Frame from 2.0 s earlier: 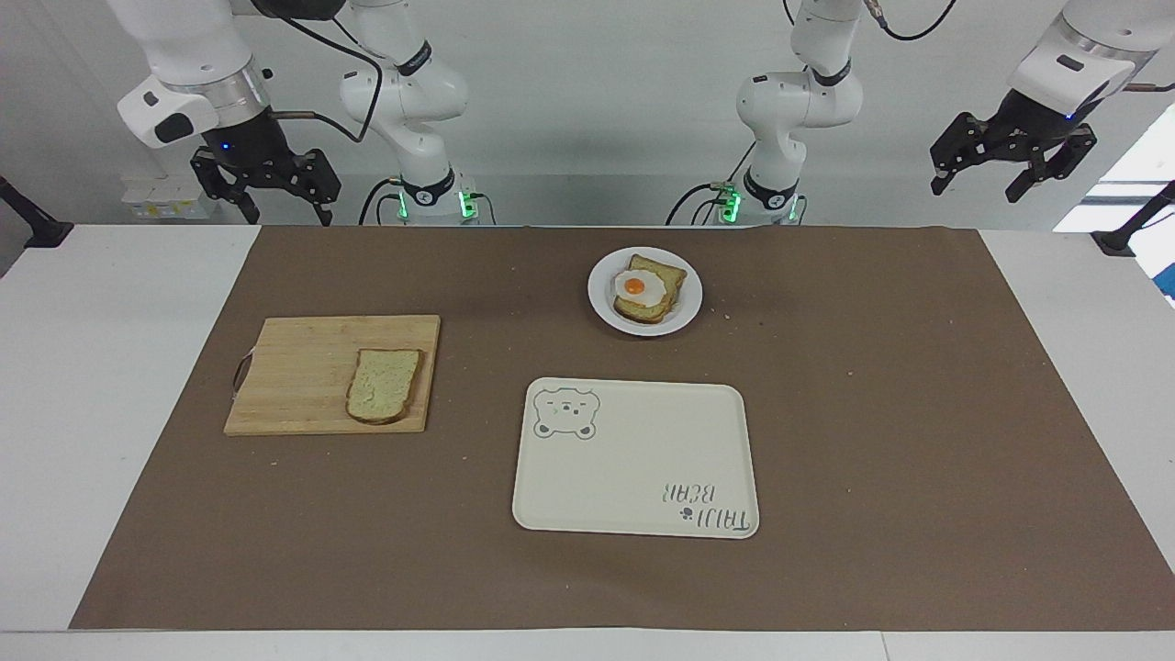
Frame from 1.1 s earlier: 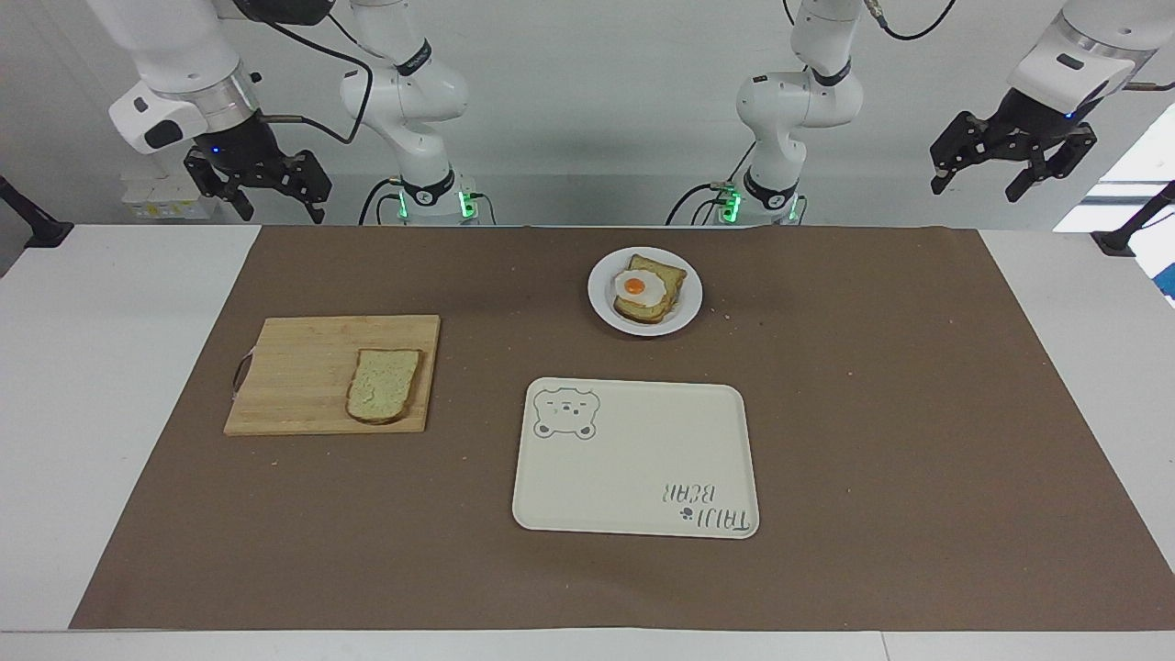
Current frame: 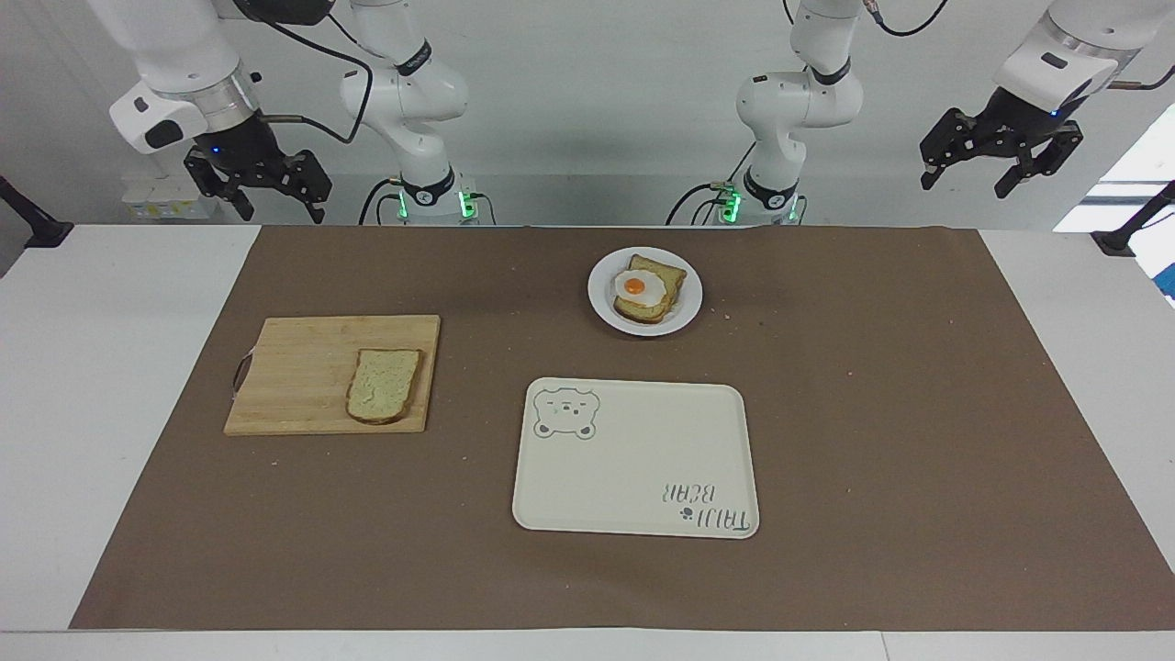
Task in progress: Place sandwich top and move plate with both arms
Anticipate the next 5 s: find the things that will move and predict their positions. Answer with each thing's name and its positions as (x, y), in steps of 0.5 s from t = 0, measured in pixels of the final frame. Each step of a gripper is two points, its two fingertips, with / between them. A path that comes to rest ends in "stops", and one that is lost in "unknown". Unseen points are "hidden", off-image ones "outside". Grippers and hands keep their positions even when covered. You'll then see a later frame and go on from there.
robot's left gripper: (929, 184)/(998, 191) (928, 184)/(997, 191) (928, 184)/(997, 191) (912, 183)/(980, 191) (900, 177)/(967, 186) stops
robot's right gripper: (251, 215)/(317, 219) (251, 215)/(317, 219) (251, 216)/(317, 219) (250, 217)/(317, 218) (270, 256)/(332, 255) (295, 329)/(353, 326) (315, 368)/(369, 362) (329, 382)/(379, 375) (344, 384)/(378, 379) (354, 384)/(366, 382) (357, 384)/(361, 383)

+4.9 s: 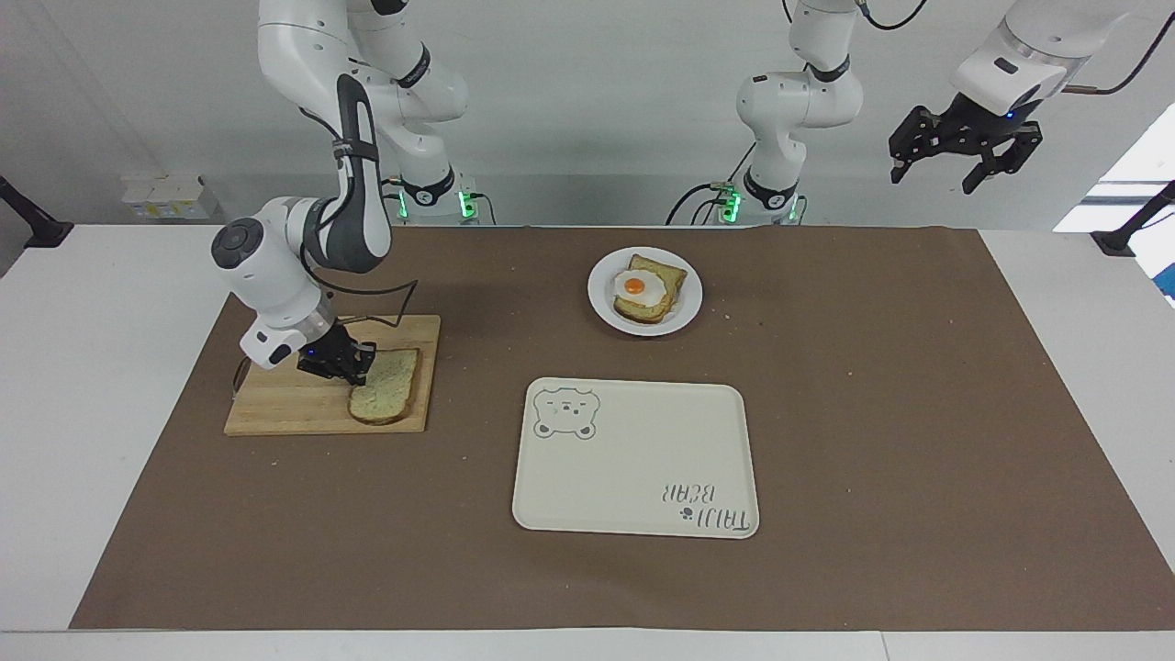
plain bread slice: (384, 386) (380, 372) (380, 335) (410, 307) (489, 299) (577, 288) (641, 285) (657, 288) (653, 290) stops
robot's left gripper: (899, 178)/(965, 186) (895, 176)/(962, 185) (895, 176)/(962, 185) (895, 176)/(962, 185) (889, 176)/(956, 186) (876, 172)/(941, 183) stops
robot's right gripper: (357, 384)/(361, 383) (350, 365)/(354, 364) (344, 330)/(348, 329) (370, 304)/(374, 303) (465, 298)/(469, 296) (548, 282)/(552, 281) (613, 279)/(617, 278) (632, 285)/(635, 284) (627, 287)/(630, 286) (614, 291)/(636, 287) (566, 321)/(614, 314)

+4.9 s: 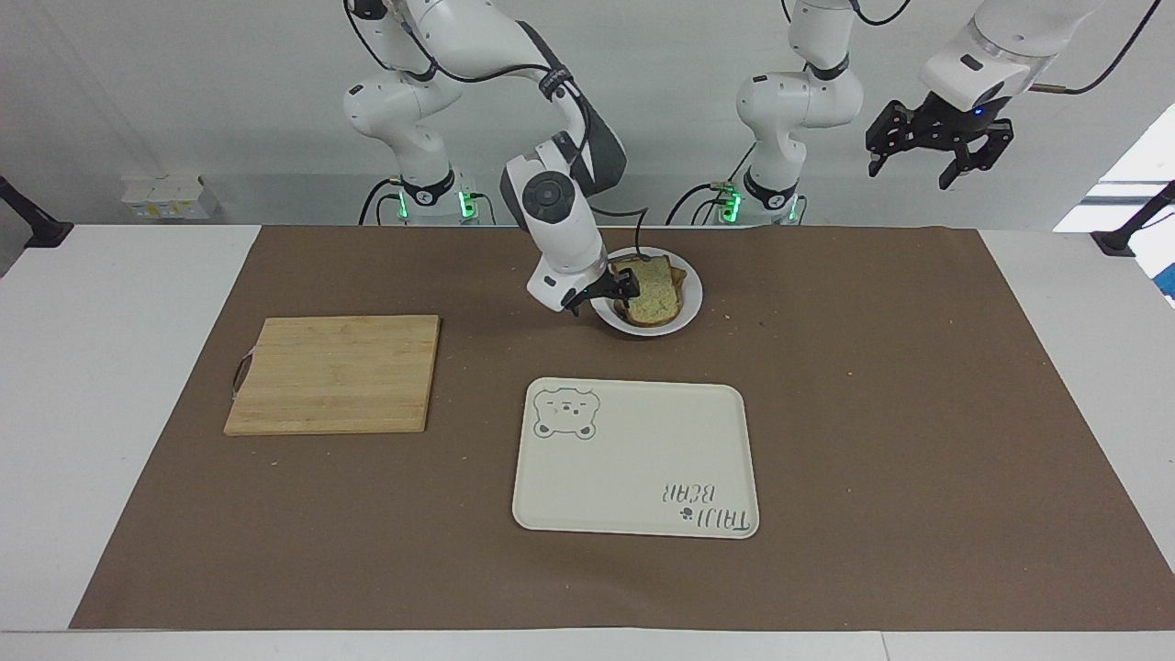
plain bread slice: (648, 290) (646, 290) (646, 290) (646, 290) (646, 290) (646, 290) (646, 290) (644, 290) (643, 292) (651, 322) (664, 376)
white round plate: (644, 290) (644, 290) (644, 290) (644, 290) (644, 290) (644, 290) (644, 290) (643, 290) (641, 292) (653, 324) (666, 378)
toast slice with brown crust: (650, 290) (650, 290) (650, 290) (650, 290) (650, 290) (650, 290) (650, 290) (648, 290) (647, 292) (656, 322) (668, 375)
robot's left gripper: (876, 171)/(941, 182) (881, 172)/(946, 182) (863, 179)/(925, 195) (818, 248)/(863, 267) (764, 281)/(795, 300) (730, 290)/(749, 306) (691, 297)/(705, 308) (687, 298)/(692, 302) (687, 298)/(689, 300) (702, 317)/(703, 317) (719, 366)/(720, 367)
robot's right gripper: (578, 313)/(624, 306) (516, 336)/(567, 331) (460, 308)/(514, 308) (399, 292)/(453, 295) (325, 299)/(377, 303) (310, 299)/(362, 305) (274, 267)/(334, 270) (248, 222)/(314, 227) (260, 222)/(326, 226) stops

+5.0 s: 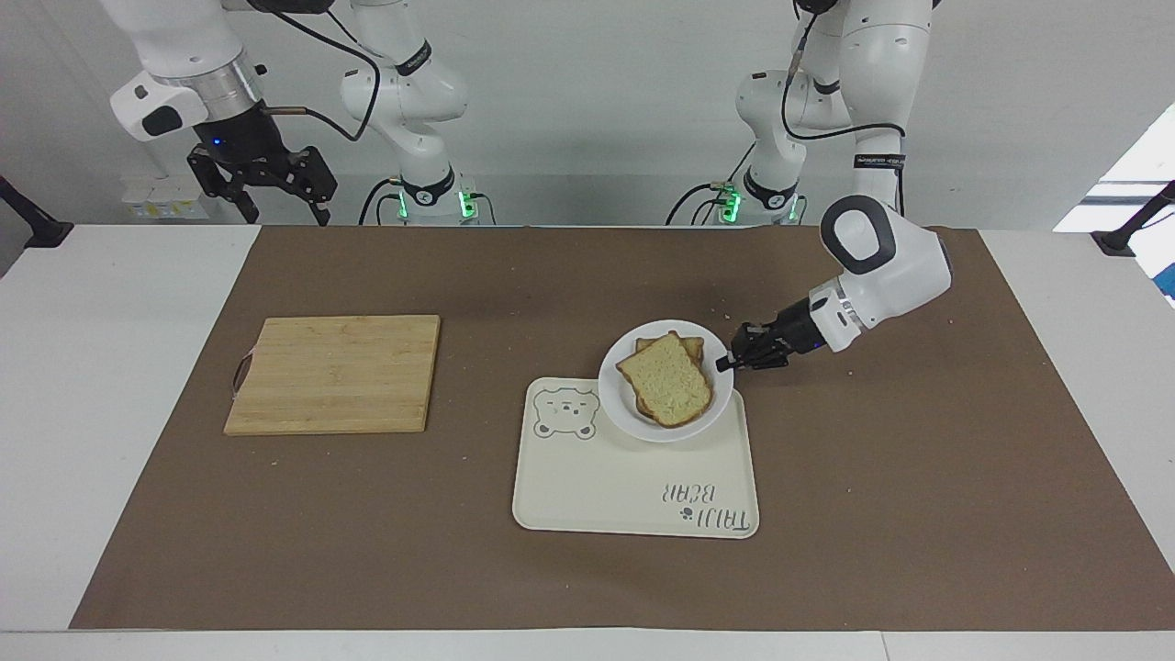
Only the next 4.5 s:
plain bread slice: (665, 378) (664, 440) (634, 432) stops
white round plate: (666, 380) (664, 442) (630, 433) stops
toast slice with brown crust: (668, 376) (666, 439) (634, 430) stops
robot's left gripper: (719, 369)/(721, 370) (718, 427)/(720, 428) (682, 419)/(696, 424) (736, 410)/(778, 422) (837, 340)/(893, 353) (936, 245)/(1001, 257) (967, 189)/(1037, 200) (931, 188)/(996, 201) stops

